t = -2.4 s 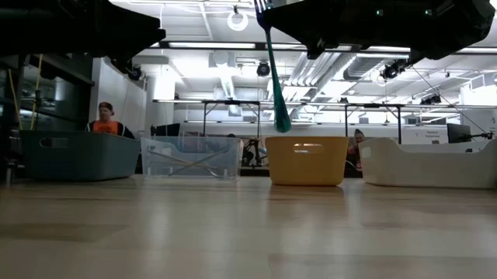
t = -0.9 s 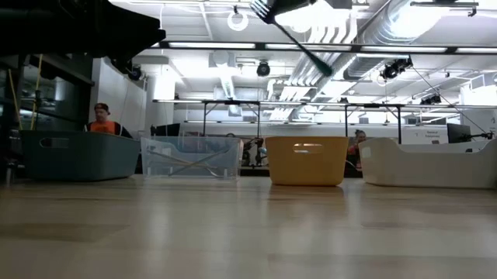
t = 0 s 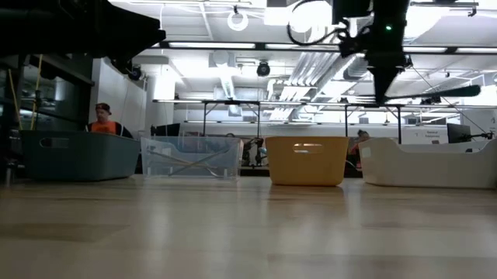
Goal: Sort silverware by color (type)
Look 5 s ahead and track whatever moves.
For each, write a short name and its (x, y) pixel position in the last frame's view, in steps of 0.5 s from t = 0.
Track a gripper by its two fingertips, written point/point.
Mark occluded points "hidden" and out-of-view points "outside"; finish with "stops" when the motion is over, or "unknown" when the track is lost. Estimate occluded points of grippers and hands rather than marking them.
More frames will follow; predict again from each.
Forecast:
green-handled fork: (415, 95) (441, 121) (431, 127) (428, 128) (426, 136) (419, 151) (418, 164) stops
robot's right gripper: (377, 100)/(377, 100) (408, 122)/(408, 122) (394, 129)/(394, 129) (387, 125)/(387, 125) (387, 136)/(387, 136) (384, 153)/(384, 153) (389, 155)/(389, 153) (391, 132)/(392, 132) (282, 7)/(279, 21) (224, 35)/(224, 45) (222, 33)/(223, 47)

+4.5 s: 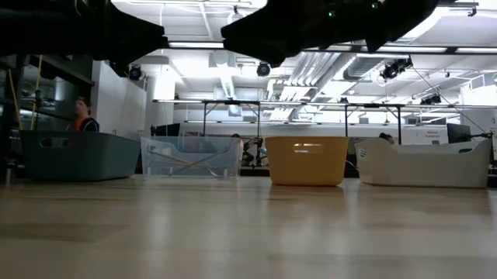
robot's right gripper: (224, 35)/(224, 45) (222, 33)/(223, 47) (224, 40)/(225, 54) (224, 40)/(225, 54) (224, 39)/(225, 55) (225, 46)/(227, 62) (372, 118)/(362, 135) outside outside outside outside

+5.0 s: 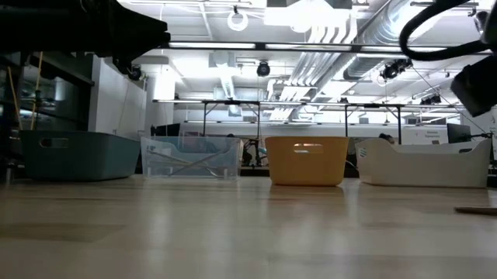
copper metal fork: (491, 211) (396, 122) (300, 68) (257, 56) (251, 50) (251, 50) (251, 50) (251, 50) (251, 51) (251, 51) (254, 54)
robot's left gripper: (170, 35)/(167, 27) (170, 36)/(167, 28) (170, 36)/(167, 28) (170, 36)/(167, 28) (168, 28)/(164, 21) (168, 28)/(164, 21) (168, 29)/(164, 21) (168, 29)/(164, 21) (168, 29)/(164, 20) (217, 48)/(218, 42) (249, 34)/(249, 26)
robot's right gripper: outside (411, 129)/(411, 129) (280, 50)/(280, 50) (252, 47)/(252, 47) (250, 57)/(250, 57) (249, 53)/(249, 53) stops

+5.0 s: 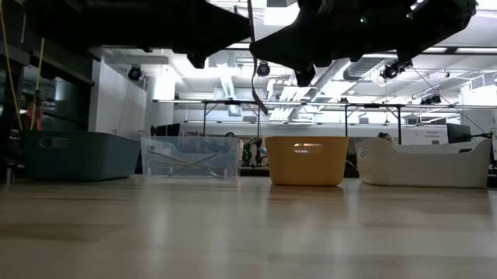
copper metal fork: (254, 54) (254, 53) (254, 53) (253, 52) (244, 51) (220, 52) (197, 53) (182, 53) (182, 58) (197, 82) (201, 103)
robot's left gripper: (249, 34)/(249, 26) (252, 26)/(250, 17) (255, 30)/(253, 20) (250, 38)/(250, 29) (257, 31)/(258, 22) (255, 37)/(255, 37) (197, 49)/(197, 48) (181, 39)/(181, 39) (181, 39)/(181, 39) (197, 60)/(197, 59) (214, 105)/(214, 105)
robot's right gripper: (251, 51)/(251, 51) (251, 49)/(251, 50) (251, 51)/(251, 51) (251, 46)/(250, 46) (251, 46)/(251, 47) (251, 47)/(251, 52) (266, 24)/(262, 34) (256, 14)/(251, 23) (252, 22)/(248, 32) (250, 25)/(247, 34) (250, 34)/(248, 42)

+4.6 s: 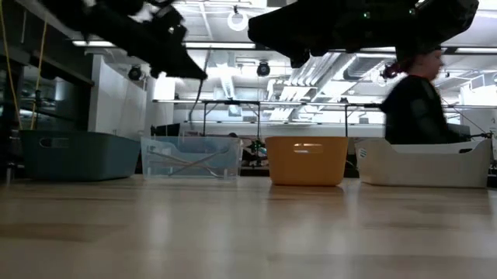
copper metal fork: (200, 87) (201, 107) (203, 127) (200, 161) stops
robot's left gripper: (205, 72)/(205, 72) (213, 112)/(213, 112) (205, 127)/(204, 128) (202, 127)/(199, 130) (209, 82)/(209, 78) (191, 50)/(189, 40) stops
robot's right gripper: (249, 26)/(247, 35) (250, 37)/(248, 46) (250, 38)/(248, 46) (250, 38)/(248, 47) (251, 41)/(248, 48) (250, 38)/(248, 46) (248, 45)/(248, 52) (248, 41)/(248, 48) (248, 36)/(248, 45) (369, 18)/(353, 39) outside

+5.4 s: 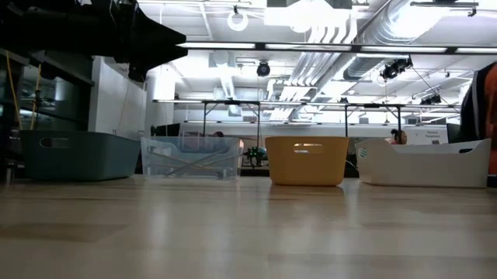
shiny metal fork: hidden hidden hidden hidden (479, 16) (340, 36) (314, 24) (312, 27) (306, 34) stops
robot's left gripper: (187, 51)/(186, 40) (187, 51)/(186, 40) (187, 51)/(186, 40) (187, 50)/(186, 40) (187, 50)/(186, 40) (188, 51)/(187, 41) (188, 51)/(187, 41) (188, 44)/(185, 33) (185, 26)/(180, 14) stops
robot's right gripper: outside outside outside outside outside (332, 29)/(332, 29) (315, 9)/(315, 9) (311, 14)/(311, 14) (305, 27)/(305, 27) stops

